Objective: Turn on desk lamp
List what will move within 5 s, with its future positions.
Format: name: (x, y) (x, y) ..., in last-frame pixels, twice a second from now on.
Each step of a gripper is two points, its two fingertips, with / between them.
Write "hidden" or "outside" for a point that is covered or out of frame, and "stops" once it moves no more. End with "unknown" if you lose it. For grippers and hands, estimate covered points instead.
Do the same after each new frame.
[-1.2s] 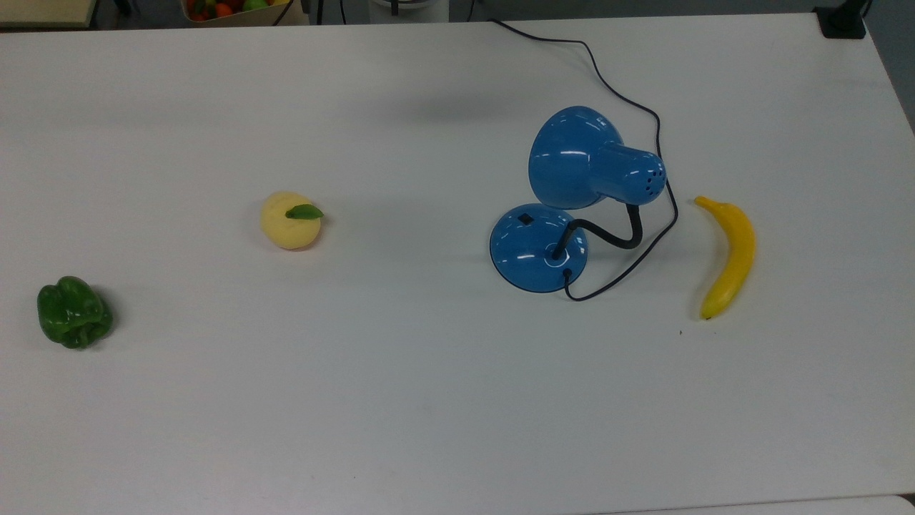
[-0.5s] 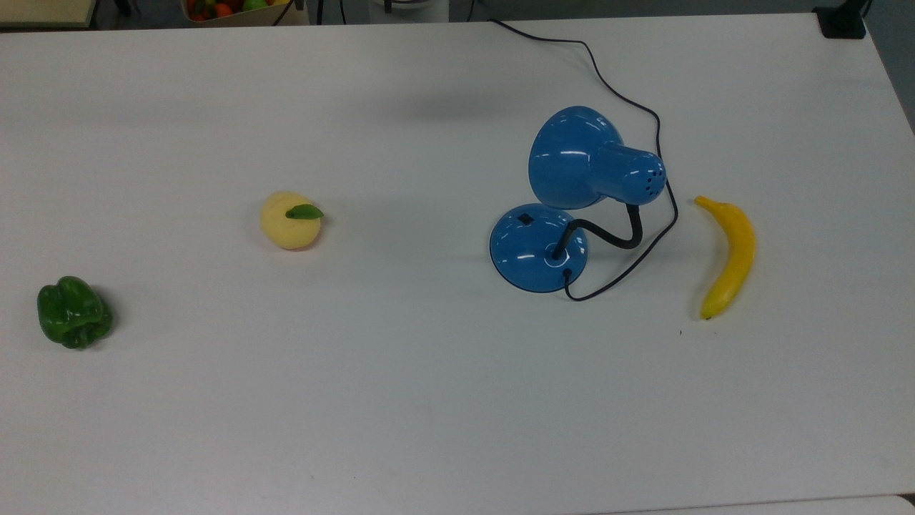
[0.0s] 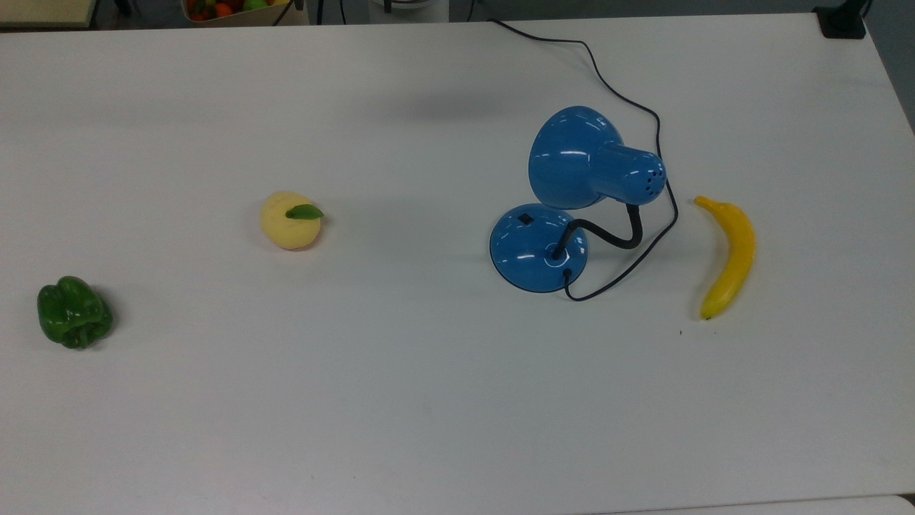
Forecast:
gripper: (308, 3)/(386, 7) (315, 7)/(380, 10) (347, 14)/(348, 14) (360, 23)/(361, 23) (414, 88)/(414, 88) (461, 142)/(461, 142) (502, 200)/(503, 200) (517, 213)/(518, 213) (528, 221)/(528, 221) stops

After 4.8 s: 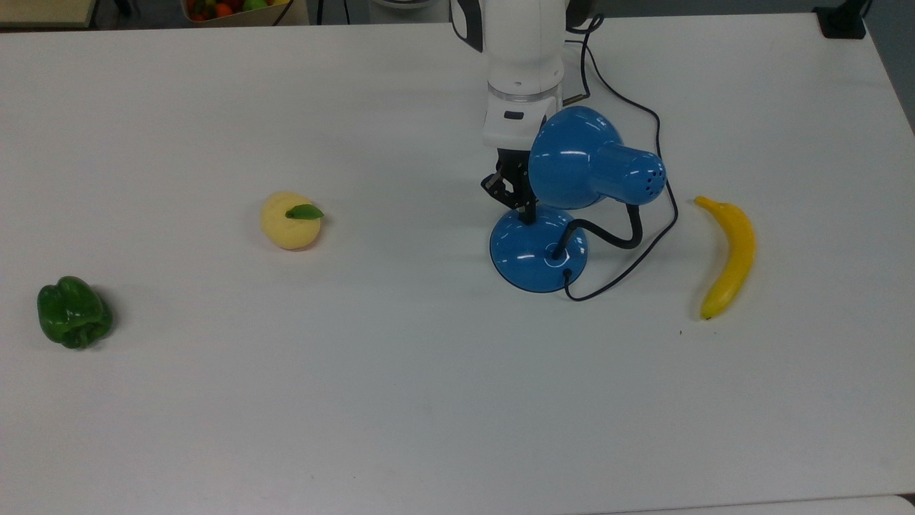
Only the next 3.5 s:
gripper: (527, 223)/(528, 223) (531, 228)/(531, 228) (524, 218)/(525, 217) (466, 141)/(467, 140) (403, 76)/(404, 76) (352, 31)/(354, 31) (315, 20)/(365, 27) (301, 6)/(376, 17)

